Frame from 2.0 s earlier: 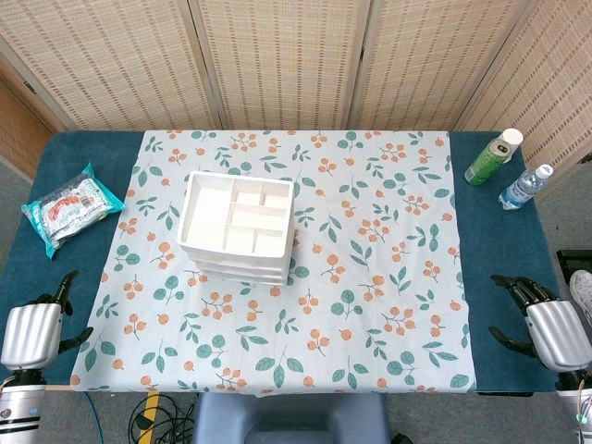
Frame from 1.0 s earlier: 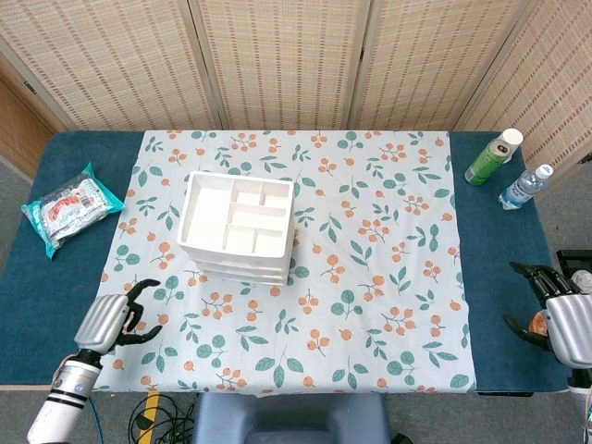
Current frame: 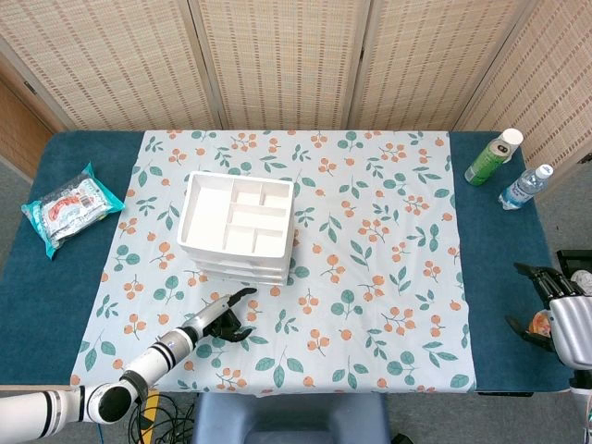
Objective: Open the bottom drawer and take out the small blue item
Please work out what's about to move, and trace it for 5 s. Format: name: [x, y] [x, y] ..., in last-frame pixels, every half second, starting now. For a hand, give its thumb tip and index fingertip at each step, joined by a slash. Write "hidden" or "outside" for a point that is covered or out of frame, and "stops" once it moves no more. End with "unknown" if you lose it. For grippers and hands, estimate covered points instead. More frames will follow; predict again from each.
left hand: [252, 329]/[256, 290] [253, 322]/[253, 284] [253, 318]/[249, 283] [256, 315]/[252, 281] [261, 312]/[256, 280] [260, 310]/[257, 280] [258, 310]/[256, 281] [256, 310]/[255, 281] [258, 308]/[256, 282] [255, 312]/[257, 288] [250, 320]/[249, 289]
right hand: [507, 316]/[514, 264] [511, 315]/[519, 264] [512, 314]/[522, 263] [516, 314]/[527, 263] stops

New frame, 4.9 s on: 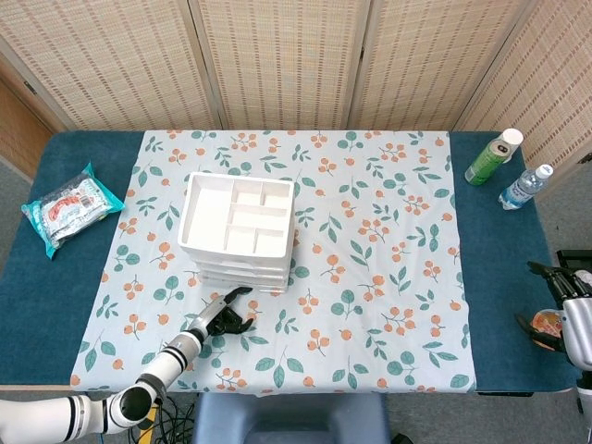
clear plastic bottom drawer: [244, 265] [244, 265] [244, 265] [244, 265] [243, 267] [243, 281] [242, 294] stops
small blue block: hidden hidden hidden hidden hidden [215, 288] [212, 302] [211, 306] hidden hidden [211, 306]
left hand: [253, 319]/[252, 290] [240, 326]/[240, 288] [235, 318]/[239, 280] [237, 314]/[240, 277] [240, 312]/[246, 285] [238, 325]/[244, 302] [235, 339]/[243, 319] [234, 342]/[244, 313] [227, 320]/[238, 304] [223, 318]/[232, 312] [214, 319]/[221, 310]

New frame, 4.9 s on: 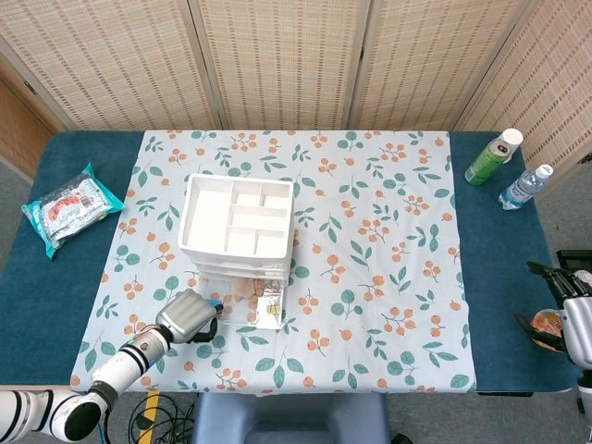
small blue block: [211, 306] [212, 306] [213, 303] [213, 301] [214, 302] [214, 302] [222, 310] [221, 310] [221, 310] [228, 309] [229, 309]
left hand: [215, 319]/[221, 310] [213, 319]/[218, 311] [217, 316]/[221, 306] [216, 308]/[222, 297] [208, 299]/[215, 287] [206, 302]/[211, 290] [218, 306]/[223, 296] [208, 314]/[214, 303] [206, 317]/[211, 306] [216, 313]/[221, 302] [222, 324]/[228, 313]

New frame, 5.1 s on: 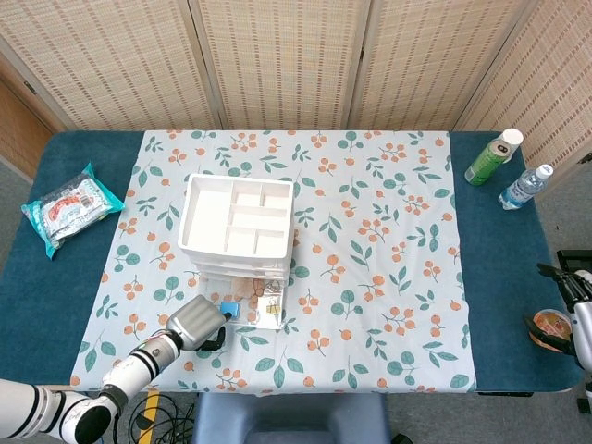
left hand: [223, 327]/[229, 316] [228, 322]/[233, 314] [227, 318]/[232, 309] [225, 321]/[231, 310] [225, 323]/[232, 313] [225, 319]/[234, 307] [223, 315]/[240, 296] [226, 310]/[247, 293] [231, 307]/[253, 295] [234, 307]/[255, 297] [228, 307]/[250, 297]

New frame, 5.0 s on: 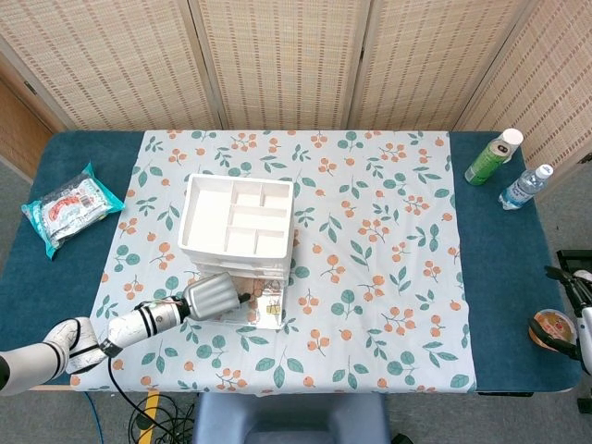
small blue block: hidden hidden hidden hidden [231, 304] [232, 305] [231, 305] [213, 301] [180, 301] [175, 308] [179, 311]
left hand: [228, 307]/[250, 297] [228, 307]/[249, 296] [228, 307]/[248, 297] [228, 307]/[248, 296] [228, 308]/[249, 295] [229, 309]/[250, 295] [226, 308]/[248, 293] [206, 306]/[228, 287] [174, 309]/[194, 285] [169, 317]/[187, 291] [163, 306]/[181, 270]
right hand: [530, 319]/[545, 267] [529, 318]/[544, 266] [528, 317]/[543, 266] [529, 318]/[545, 266] [530, 318]/[545, 266] [529, 317]/[544, 265] [526, 316]/[541, 264] [520, 314]/[535, 262] stops

